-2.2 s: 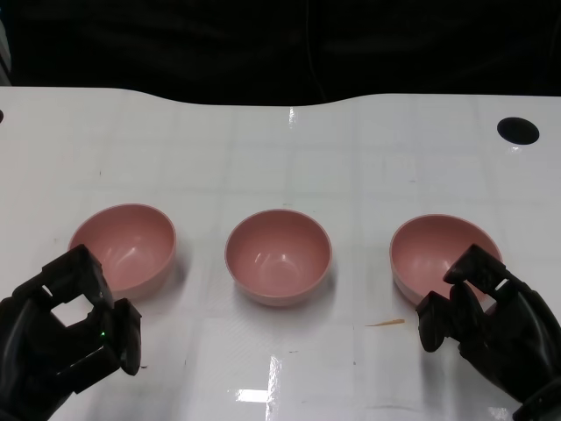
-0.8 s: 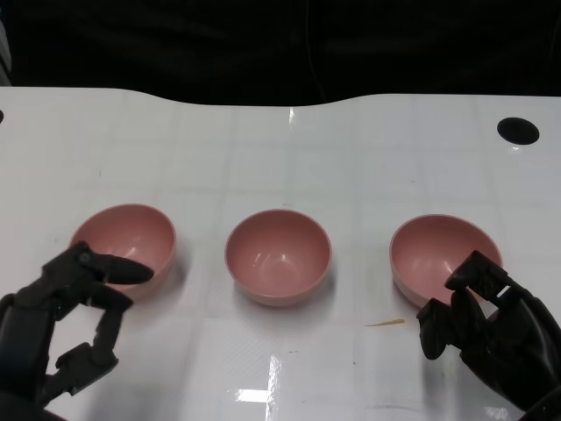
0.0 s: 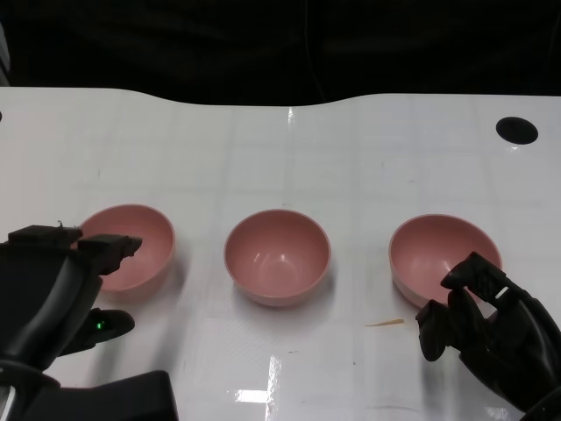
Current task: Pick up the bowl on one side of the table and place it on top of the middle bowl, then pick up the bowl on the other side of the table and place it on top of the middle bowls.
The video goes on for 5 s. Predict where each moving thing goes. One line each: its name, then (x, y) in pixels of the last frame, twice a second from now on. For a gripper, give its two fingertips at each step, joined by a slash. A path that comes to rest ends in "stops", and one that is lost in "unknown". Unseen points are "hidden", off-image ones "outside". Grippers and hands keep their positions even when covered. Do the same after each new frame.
pink bowl: (124, 252) (123, 252) (122, 252) (113, 241) (131, 225) (148, 209) (218, 178) (278, 191) (279, 206) (264, 211) (268, 213)
left gripper: (134, 324)/(142, 241) (138, 315)/(146, 245) (141, 307)/(150, 249) (138, 293)/(133, 254) (150, 276)/(146, 233) (161, 259)/(160, 212) (213, 234)/(220, 193) (259, 246)/(276, 210) (261, 259)/(280, 225) (252, 263)/(267, 225) (257, 263)/(272, 223)

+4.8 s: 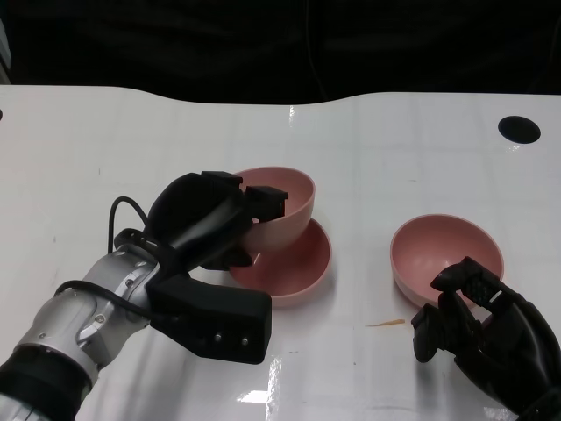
pink bowl: (264, 210) (274, 218) (276, 223) (275, 222) (276, 230) (255, 228) (238, 227) stops
pink bowl: (278, 257) (271, 257) (260, 250) (259, 247) (261, 245) (248, 244) (237, 243) stops
left gripper: (253, 261)/(267, 220) (263, 268)/(279, 227) (261, 272)/(284, 228) (267, 272)/(291, 224) (296, 284)/(324, 205) (295, 288)/(322, 204) (295, 292)/(320, 204) (297, 294)/(322, 204) (289, 290)/(315, 208) (234, 290)/(262, 260) (179, 290)/(208, 313)

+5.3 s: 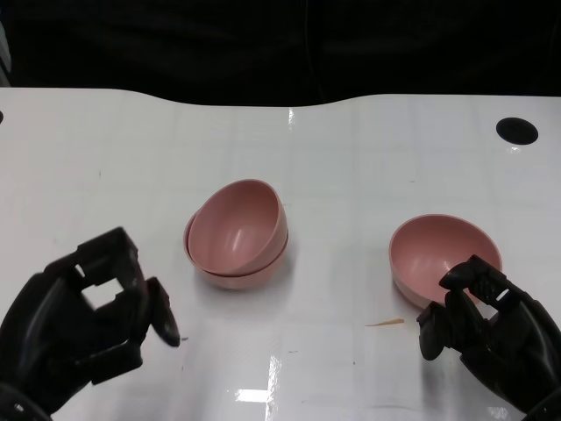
pink bowl: (445, 262) (445, 262) (445, 262) (445, 262) (445, 262) (447, 256) (448, 248) (433, 248) (396, 233) (342, 190) (288, 147)
left gripper: (146, 290)/(176, 345) (126, 331)/(146, 395) (114, 348)/(126, 413) (107, 346)/(119, 414) (103, 343)/(115, 412) (103, 342)/(116, 411) (105, 338)/(121, 407) (111, 335)/(129, 404) (115, 334)/(134, 403) stops
right gripper: (452, 291)/(429, 360) (449, 286)/(428, 350) (434, 282)/(413, 308) (418, 307)/(391, 254) (417, 326)/(394, 247) (421, 324)/(402, 251) (423, 315)/(406, 253) (413, 308)/(406, 264) (388, 291)/(388, 260) (347, 255)/(342, 223) (306, 218)/(296, 186)

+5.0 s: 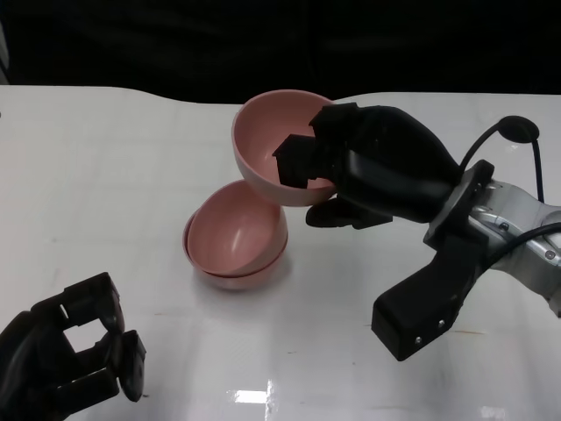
pink bowl: (288, 147) (257, 173) (243, 192) (243, 200) (252, 198) (246, 208) (241, 218) (237, 218) (239, 218) (236, 222) (232, 223)
left gripper: (117, 332)/(135, 401) (118, 332)/(138, 401) (123, 332)/(141, 402) (127, 332)/(145, 403) (128, 332)/(146, 403) (130, 333)/(148, 403) (132, 334)/(150, 403) stops
right gripper: (306, 218)/(296, 186) (280, 239)/(267, 208) (269, 255)/(253, 226) (268, 260)/(251, 232) (271, 258)/(255, 227) (268, 267)/(250, 237) (264, 276)/(245, 246) (260, 275)/(240, 245) (260, 273)/(238, 243) (258, 275)/(232, 242) (258, 291)/(214, 233)

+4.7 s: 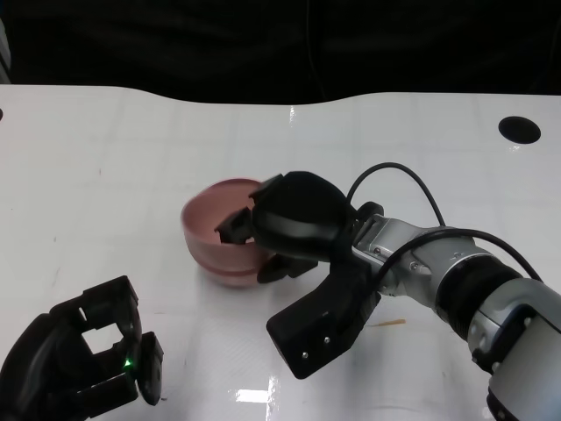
left gripper: (134, 335)/(153, 404) (136, 335)/(154, 405) (133, 333)/(152, 403) (131, 331)/(149, 401) (128, 329)/(146, 399) (123, 328)/(142, 398) (120, 328)/(140, 397) (117, 328)/(138, 396) (108, 331)/(131, 399) stops
right gripper: (257, 277)/(228, 242) (259, 301)/(205, 226) (283, 292)/(237, 215) (306, 283)/(269, 204) (332, 278)/(303, 208) (367, 285)/(345, 261) (401, 279)/(381, 275) (423, 270)/(401, 339) (434, 293)/(408, 360) (439, 296)/(412, 361) (445, 295)/(416, 360)

